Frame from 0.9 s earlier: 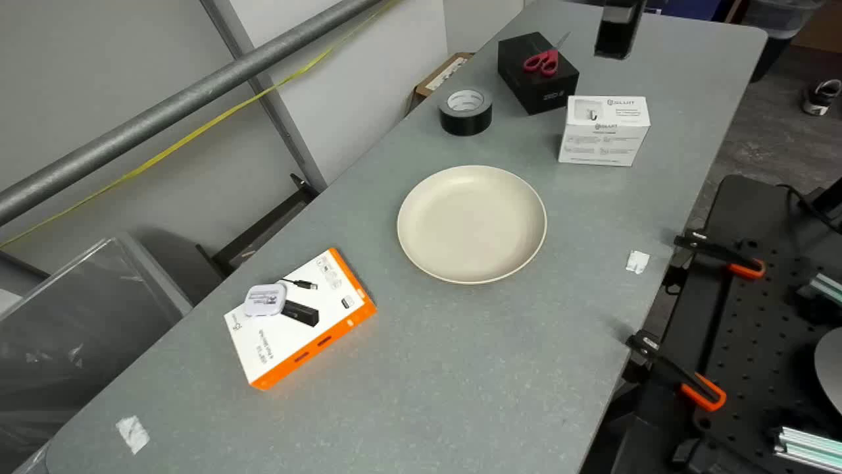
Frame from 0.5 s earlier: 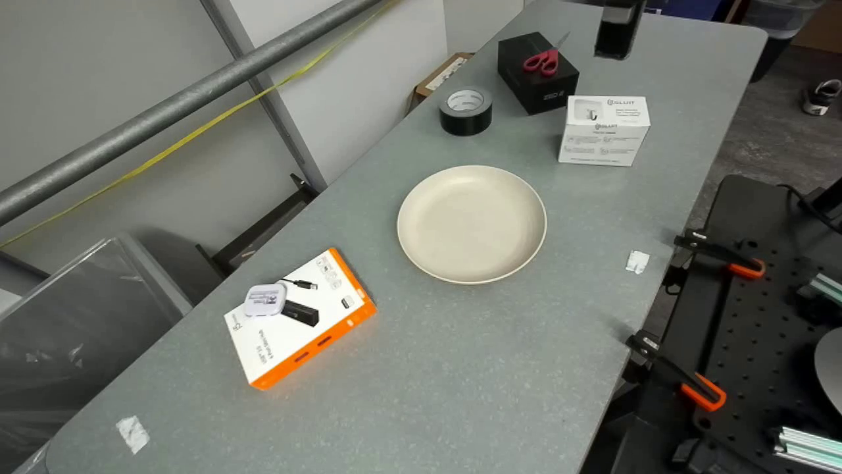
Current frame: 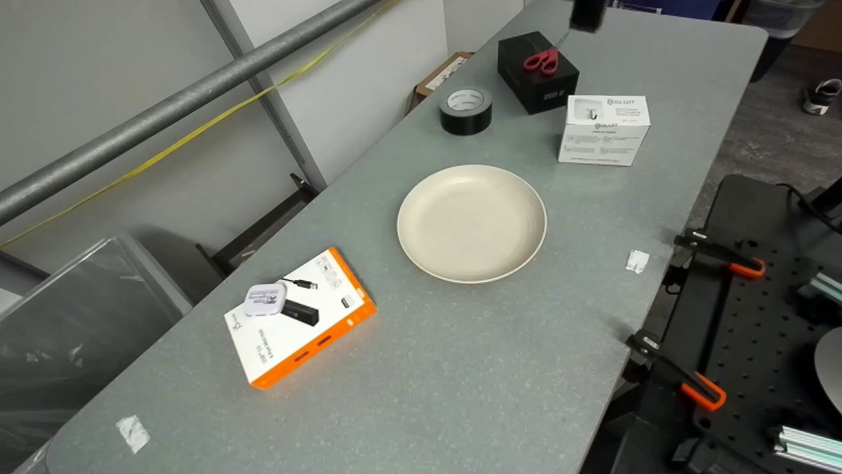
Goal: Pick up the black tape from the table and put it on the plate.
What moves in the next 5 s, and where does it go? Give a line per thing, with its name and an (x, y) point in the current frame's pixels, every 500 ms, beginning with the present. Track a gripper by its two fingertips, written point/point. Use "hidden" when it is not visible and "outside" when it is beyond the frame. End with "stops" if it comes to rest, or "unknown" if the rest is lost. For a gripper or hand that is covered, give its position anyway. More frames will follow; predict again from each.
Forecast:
black tape roll: (466, 111) (466, 111) (466, 111) (466, 111) (466, 111) (466, 111) (466, 111) (466, 111) (461, 108) (443, 100) (428, 93)
robot gripper: (581, 30)/(588, 22) outside outside (449, 75)/(492, 54) (439, 87)/(480, 66) (436, 93)/(476, 71) (435, 117)/(473, 94) (435, 128)/(468, 106) (432, 130)/(455, 109) (417, 118)/(432, 104) (405, 110)/(414, 100)

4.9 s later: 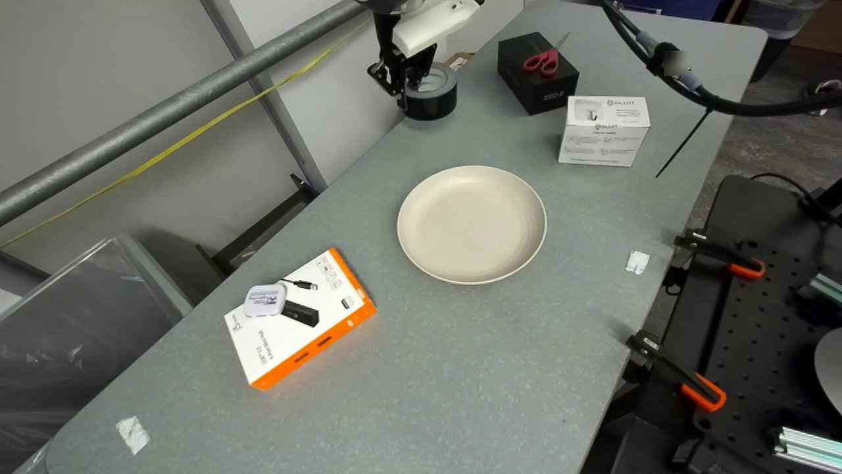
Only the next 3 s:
black tape roll: (428, 92) (434, 101) (440, 111) (450, 158) (459, 205) (458, 219) (457, 221)
robot gripper: (404, 108)/(413, 99) (410, 120)/(419, 110) (416, 131)/(424, 121) (430, 181)/(437, 170) (443, 230)/(449, 219) (441, 250)/(459, 223) (437, 257)/(464, 217)

